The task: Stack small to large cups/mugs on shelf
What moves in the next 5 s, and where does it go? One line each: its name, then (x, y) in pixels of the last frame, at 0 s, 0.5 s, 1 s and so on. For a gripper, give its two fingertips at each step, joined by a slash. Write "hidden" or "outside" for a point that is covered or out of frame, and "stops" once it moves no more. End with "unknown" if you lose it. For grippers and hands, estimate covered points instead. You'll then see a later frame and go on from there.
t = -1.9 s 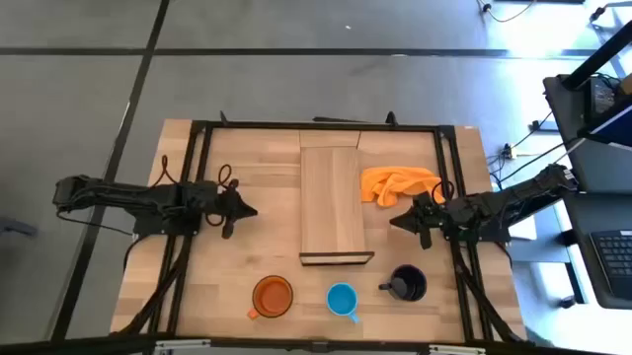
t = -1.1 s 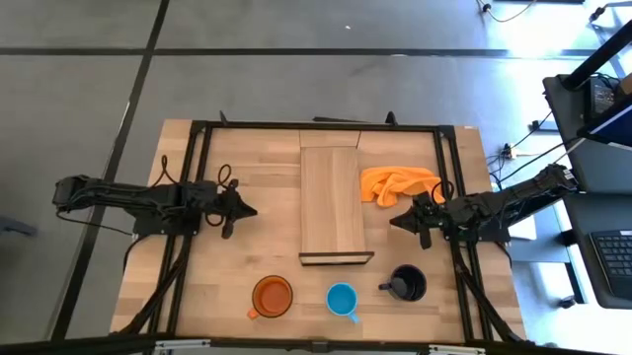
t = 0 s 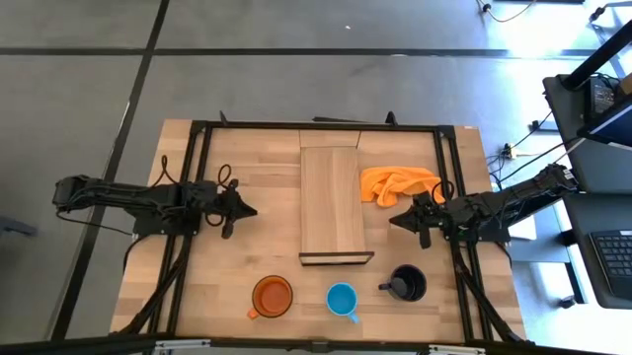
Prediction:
robot's right gripper: (389, 221)/(389, 220) (391, 200)/(391, 200) (460, 191)/(459, 190) (414, 194)/(414, 192) (417, 186)/(417, 184) (437, 172)/(437, 170) (438, 174)/(437, 173) (407, 193)/(407, 192) (391, 199)/(390, 198) (421, 252)/(421, 243) (411, 274)/(415, 257)

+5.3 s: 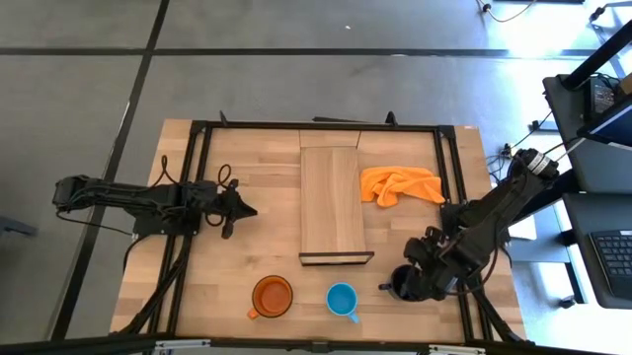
black mug: (406, 283) (406, 278) (405, 275) (406, 253) (386, 217) (366, 202) (350, 198) (341, 202) (334, 201) stops
robot's right gripper: (407, 270)/(413, 255) (408, 267)/(414, 252) (410, 260)/(411, 258) (412, 244)/(413, 243) (398, 199)/(398, 198) (365, 183)/(365, 182) (349, 185)/(348, 184) (336, 190)/(337, 189) (335, 187)/(336, 182) (319, 178)/(320, 169) (353, 220)/(352, 208)

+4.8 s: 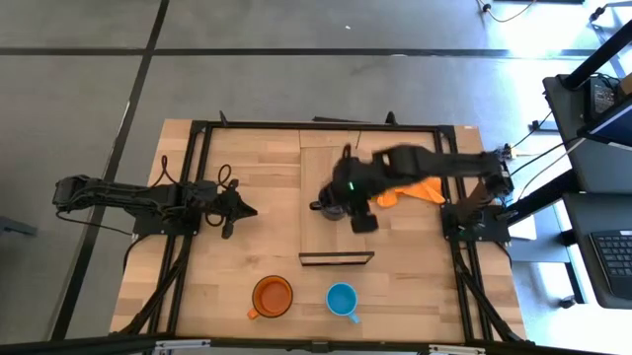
robot's left gripper: (258, 213)/(258, 214) (258, 213)/(258, 214) (258, 213)/(258, 214) (260, 207)/(260, 208) (255, 231)/(254, 231) (246, 245)/(246, 245) (247, 251)/(247, 251) (248, 269)/(248, 269) (262, 275)/(260, 280) (276, 272)/(274, 276) (264, 273)/(265, 278)
robot's right gripper: (339, 209)/(337, 198) (378, 236)/(380, 224) (369, 262)/(375, 254) (366, 246)/(373, 239) (379, 226)/(387, 220) (391, 260)/(399, 255) (388, 285)/(398, 281) (380, 286)/(397, 281) (380, 284)/(397, 277) (383, 281)/(399, 273) (386, 275)/(402, 267)

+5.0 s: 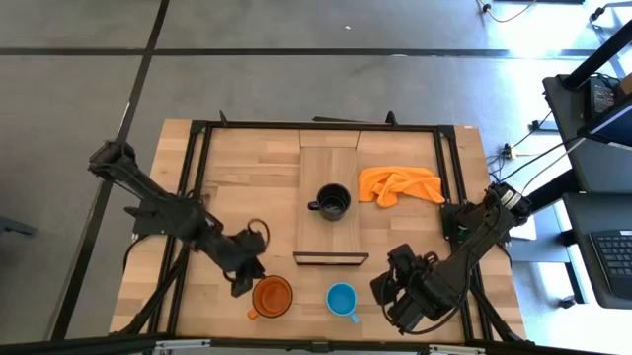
orange mug: (272, 297) (272, 297) (273, 299) (270, 254) (267, 210) (267, 166) (280, 160) (305, 155) (321, 152) (324, 148) (326, 150)
robot's left gripper: (264, 273)/(265, 278) (262, 277)/(264, 285) (265, 283)/(266, 291) (268, 277)/(268, 278) (253, 223)/(253, 224) (268, 150)/(268, 151) (283, 145)/(283, 146) (311, 139)/(312, 140) (325, 141)/(325, 142) (327, 136)/(327, 137) (330, 139)/(330, 140)
robot's right gripper: (386, 275)/(402, 267) (388, 270)/(405, 262) (389, 271)/(406, 263) (386, 274)/(403, 267) (388, 276)/(405, 269) (376, 291)/(392, 288) (357, 292)/(370, 291) (355, 293)/(368, 291) (351, 292)/(364, 290) stops

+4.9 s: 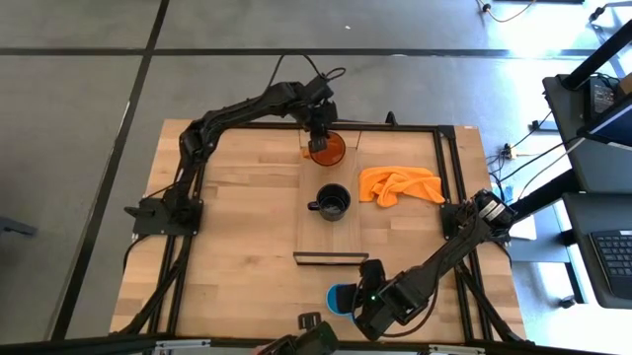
orange mug: (326, 149) (327, 153) (327, 162) (327, 168) stops
blue cup: (342, 300) (342, 300) (342, 300) (342, 300) (342, 300) (340, 300) (339, 301) (337, 304) (341, 306) (355, 305) (369, 304)
robot's left gripper: (329, 136)/(329, 137) (329, 142)/(329, 143) (329, 151)/(329, 153) (330, 146)/(331, 149) (336, 130)/(336, 133) (341, 154)/(341, 157) (323, 178)/(322, 182) (279, 172)/(278, 176) (261, 175)/(261, 180) (257, 165)/(256, 170) (257, 164)/(257, 168)
robot's right gripper: (346, 294)/(359, 293) (348, 294)/(360, 293) (348, 295)/(361, 294) (348, 295)/(361, 294) (348, 299)/(360, 298) (349, 301)/(357, 301) (353, 300)/(355, 300) (349, 305)/(349, 305) (362, 302)/(362, 302) (390, 296)/(390, 296) (383, 303)/(384, 302)

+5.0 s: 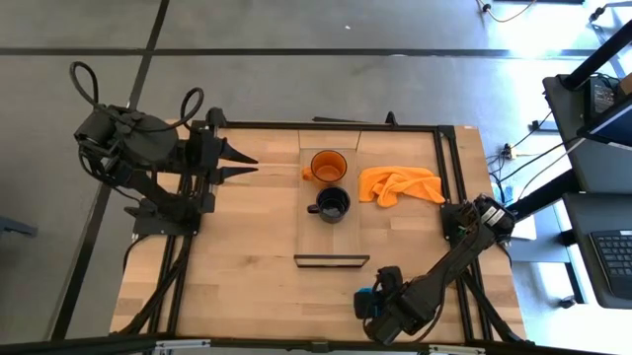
blue cup: (369, 304) (366, 306) (363, 309) (362, 310) (362, 310) (362, 310) (362, 310) (354, 312) (345, 311) (342, 313) (340, 315)
robot's left gripper: (257, 164)/(257, 168) (261, 166)/(260, 171) (276, 189)/(276, 193) (268, 261)/(268, 262) (291, 328)/(291, 328) (325, 319)/(325, 319) (336, 300)/(336, 300) (339, 298)/(339, 298) (340, 293)/(340, 293) (341, 293)/(341, 293) (345, 298)/(345, 298)
robot's right gripper: (383, 303)/(384, 302) (375, 307)/(382, 306) (403, 298)/(404, 298) (409, 310)/(409, 310) (431, 316)/(431, 316) (415, 320)/(415, 320) (391, 318)/(391, 318) (363, 327)/(363, 327) (342, 327)/(342, 327) (339, 328)/(339, 328) (331, 336)/(334, 333)

